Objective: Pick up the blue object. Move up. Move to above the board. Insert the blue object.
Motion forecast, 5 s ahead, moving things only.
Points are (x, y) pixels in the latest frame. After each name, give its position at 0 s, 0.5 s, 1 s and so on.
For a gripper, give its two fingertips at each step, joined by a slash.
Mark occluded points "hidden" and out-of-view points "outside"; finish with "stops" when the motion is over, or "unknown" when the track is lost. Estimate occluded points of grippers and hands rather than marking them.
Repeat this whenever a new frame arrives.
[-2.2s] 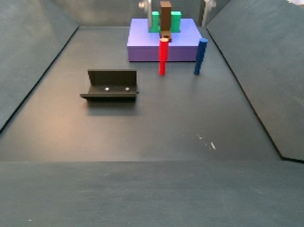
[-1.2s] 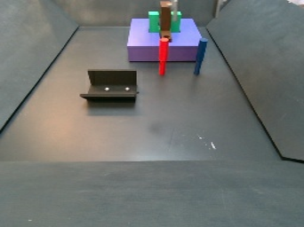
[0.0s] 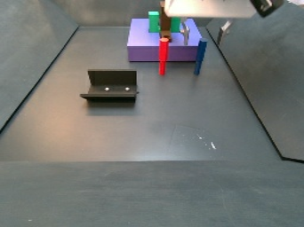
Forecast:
blue peg: (200, 56) (201, 57) (201, 57) (202, 51) (203, 44) (205, 30) (212, 0) hidden hidden hidden hidden
gripper: (185, 42)/(217, 43) (191, 48)/(210, 48) (194, 48)/(208, 49) (193, 49)/(207, 49) (192, 46)/(206, 46) (196, 25)/(211, 26) outside outside outside outside outside

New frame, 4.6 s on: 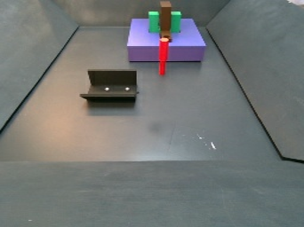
blue peg: hidden hidden hidden (162, 4) (163, 4) (164, 5) (165, 6) (164, 8) (162, 9) stops
gripper: outside outside outside outside outside outside outside outside (157, 4)/(167, 4) stops

